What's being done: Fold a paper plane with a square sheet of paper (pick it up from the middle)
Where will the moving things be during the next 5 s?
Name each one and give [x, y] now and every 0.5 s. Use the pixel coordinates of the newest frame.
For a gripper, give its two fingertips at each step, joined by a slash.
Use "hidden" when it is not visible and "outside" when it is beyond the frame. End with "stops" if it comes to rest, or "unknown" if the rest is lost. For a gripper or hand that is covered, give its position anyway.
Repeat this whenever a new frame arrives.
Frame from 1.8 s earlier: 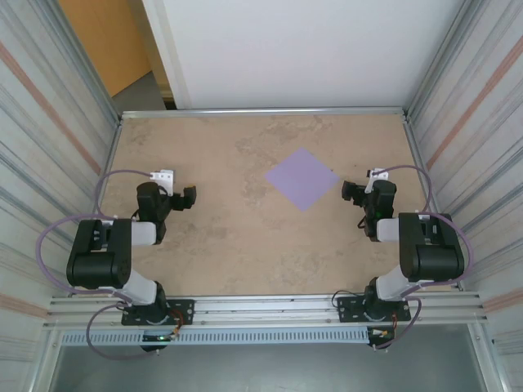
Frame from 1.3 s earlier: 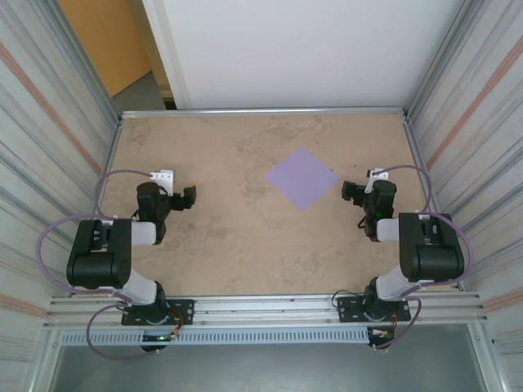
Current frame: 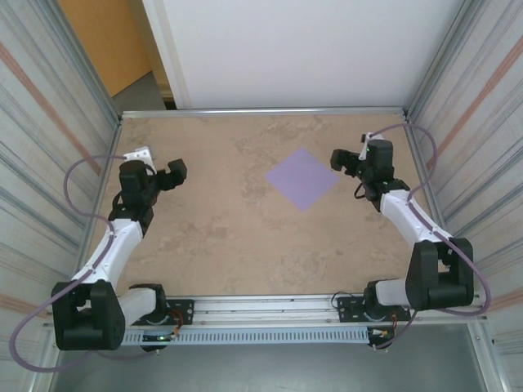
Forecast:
purple paper sheet: [302, 178] [302, 178] [302, 178] [302, 178] [302, 178] [289, 194] [275, 211] [272, 214] stops
robot's left gripper: [153, 169]/[180, 162] [197, 192]/[217, 185] [219, 204]/[237, 198] [223, 206]/[238, 200] [229, 206]/[241, 201] [241, 207]/[249, 203] [253, 221]/[259, 218] [251, 218]/[255, 216] stops
robot's right gripper: [338, 154]/[365, 159] [289, 176]/[313, 178] [288, 187]/[307, 189] [298, 166]/[315, 170] [309, 166]/[325, 170] [298, 194]/[312, 203] [285, 197]/[296, 204] [286, 196]/[292, 198] [287, 199]/[293, 202] [289, 200]/[295, 202] [286, 206]/[291, 208]

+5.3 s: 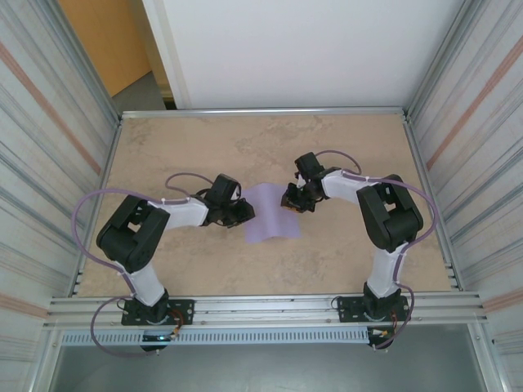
purple paper sheet: [270, 212] [266, 209] [263, 209] [259, 211] [256, 210] [256, 193] [257, 184] [257, 186] [274, 182] [276, 189] [267, 201]
robot's left gripper: [250, 217]/[254, 215] [251, 215]/[260, 210] [251, 214]/[265, 206] [249, 215]/[261, 208] [247, 215]/[253, 212] [251, 191]/[254, 189] [252, 185]/[254, 182] [246, 188]/[249, 185] [225, 198]/[238, 186] [219, 202]/[233, 189] [235, 214]/[251, 204]
robot's right gripper: [283, 205]/[288, 207] [276, 203]/[280, 205] [271, 204]/[275, 206] [265, 207]/[269, 209] [273, 198]/[281, 202] [269, 182]/[280, 191] [258, 179]/[265, 186] [265, 179]/[267, 180] [287, 177]/[287, 177] [268, 181]/[268, 181] [270, 192]/[271, 192]

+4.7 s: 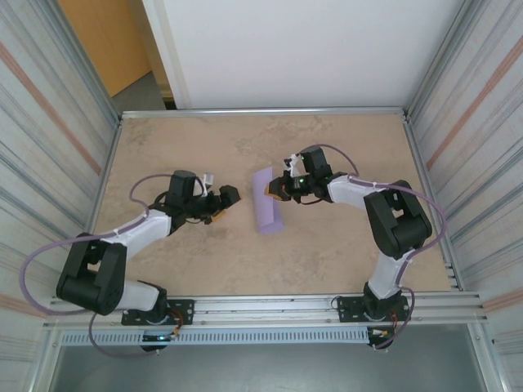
robot's left gripper: [226, 210]/[241, 198] [245, 211]/[260, 204] [249, 210]/[261, 205] [248, 210]/[260, 205] [248, 211]/[263, 208] [248, 211]/[264, 209] stops
robot's right gripper: [265, 191]/[266, 191] [270, 196]/[271, 196] [266, 196]/[268, 197] [276, 190]/[281, 194] [285, 188]/[291, 191] [286, 189]/[292, 192] [286, 188]/[293, 192] [284, 190]/[290, 193] [282, 196]/[284, 197] [278, 201]/[278, 202] [280, 204]/[281, 204]

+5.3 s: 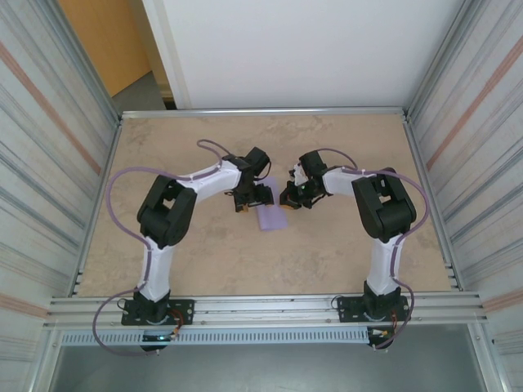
robot's left gripper: [249, 209]/[268, 205] [251, 209]/[268, 205] [256, 199]/[265, 197] [271, 203]/[274, 202] [266, 206]/[268, 206] [247, 205]/[248, 204] [272, 200]/[273, 199] [249, 193]/[251, 192] [267, 192]/[269, 191] [257, 185]/[259, 184] [251, 178]/[253, 177]

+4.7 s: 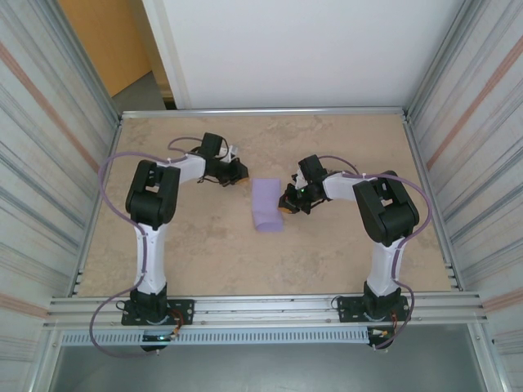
robot's left gripper: [247, 177]/[249, 176] [265, 181]/[267, 180] [260, 186]/[262, 185] [249, 174]/[251, 173] [262, 190]/[264, 189] [259, 210]/[261, 209] [246, 214]/[248, 213] [261, 218]/[263, 217] [247, 223]/[249, 222] [261, 219]/[263, 218] [249, 231]/[252, 230]

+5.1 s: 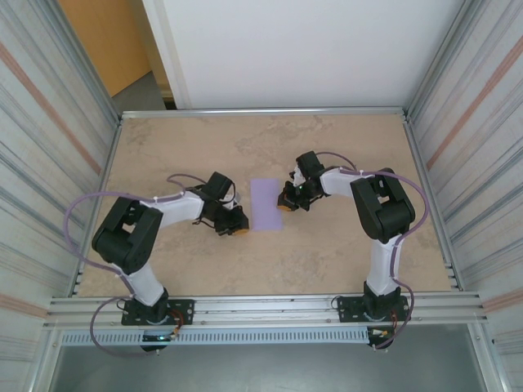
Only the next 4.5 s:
robot's left gripper: [246, 230]/[249, 229] [253, 207]/[257, 206] stops
robot's right gripper: [278, 206]/[279, 207] [279, 198]/[285, 201] [286, 212]/[293, 215] [280, 214]/[286, 217] [278, 219]/[284, 222] [279, 221]/[285, 223] [277, 220]/[281, 222] [274, 216]/[279, 218] stops

